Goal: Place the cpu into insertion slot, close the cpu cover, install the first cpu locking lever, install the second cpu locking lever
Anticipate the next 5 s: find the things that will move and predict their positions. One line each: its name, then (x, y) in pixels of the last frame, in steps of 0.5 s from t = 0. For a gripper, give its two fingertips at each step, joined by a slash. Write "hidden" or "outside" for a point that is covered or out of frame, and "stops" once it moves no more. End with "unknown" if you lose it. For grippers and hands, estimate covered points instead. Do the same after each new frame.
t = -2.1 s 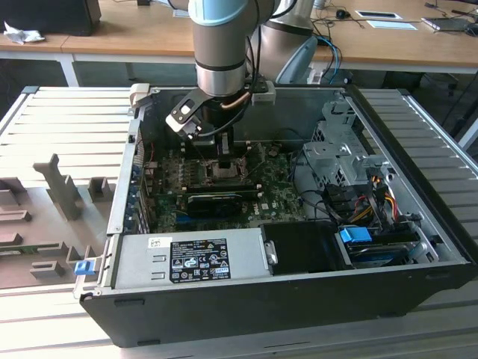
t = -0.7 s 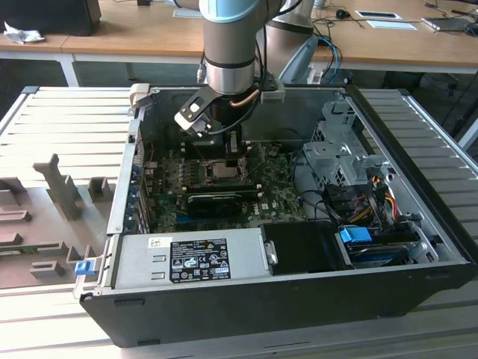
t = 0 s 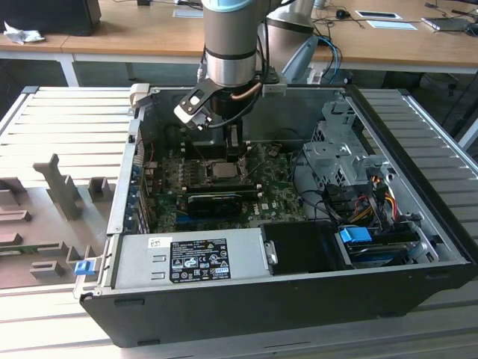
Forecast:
gripper: (235, 167)/(235, 167) (235, 163)/(235, 163) (236, 159)/(236, 159) (237, 157)/(237, 157) (241, 155)/(241, 155) (247, 155)/(247, 155) (252, 155)/(252, 154) (263, 154)/(263, 154) (267, 154)/(267, 153) (273, 153)/(273, 153) (276, 154)/(276, 154)

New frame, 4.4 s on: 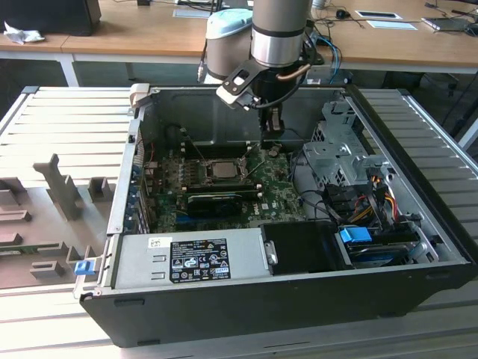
metal CPU socket cover: (253, 159) (253, 159) (253, 159) (253, 159) (249, 158) (246, 157) (244, 156) (234, 164) (226, 170) stops
gripper: (272, 153)/(272, 153) (275, 154)/(275, 154) (277, 156)/(277, 156) (273, 159)/(273, 158) (266, 159)/(266, 159) (264, 159)/(264, 159) (260, 159)/(260, 159) (252, 160)/(252, 160) (244, 160)/(244, 160) stops

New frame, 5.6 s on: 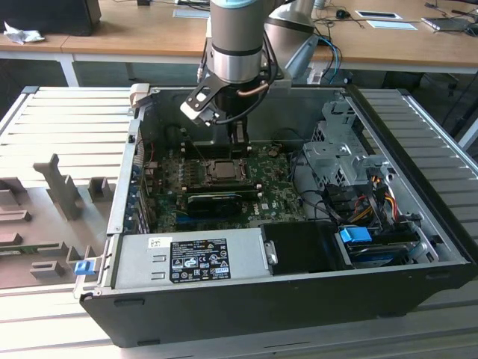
gripper: (238, 165)/(238, 165) (237, 166)/(237, 165) (237, 166)/(237, 166) (236, 166)/(236, 166) (236, 166)/(236, 166) (235, 166)/(235, 166) (234, 167)/(234, 167) (233, 167)/(233, 167) (230, 171)/(230, 171) (229, 173)/(228, 173) (227, 174)/(227, 174)

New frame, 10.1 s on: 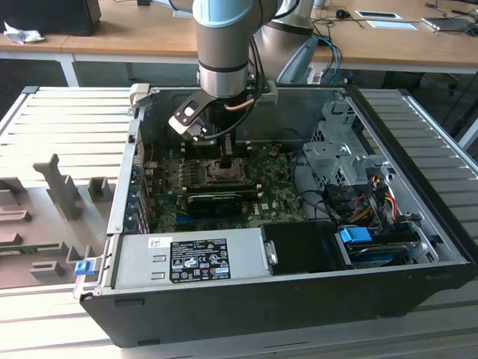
gripper: (229, 174)/(228, 173) (229, 171)/(229, 171) (229, 168)/(229, 168) (229, 167)/(229, 166) (229, 166)/(229, 165) (229, 164)/(229, 164) (229, 163)/(229, 163) (229, 161)/(229, 161) (229, 159)/(229, 158) (229, 156)/(229, 155) (229, 149)/(229, 149)

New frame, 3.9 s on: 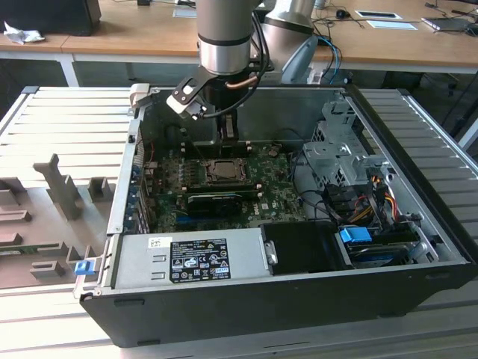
gripper: (229, 159)/(229, 159) (229, 156)/(229, 156) (229, 150)/(229, 150) stops

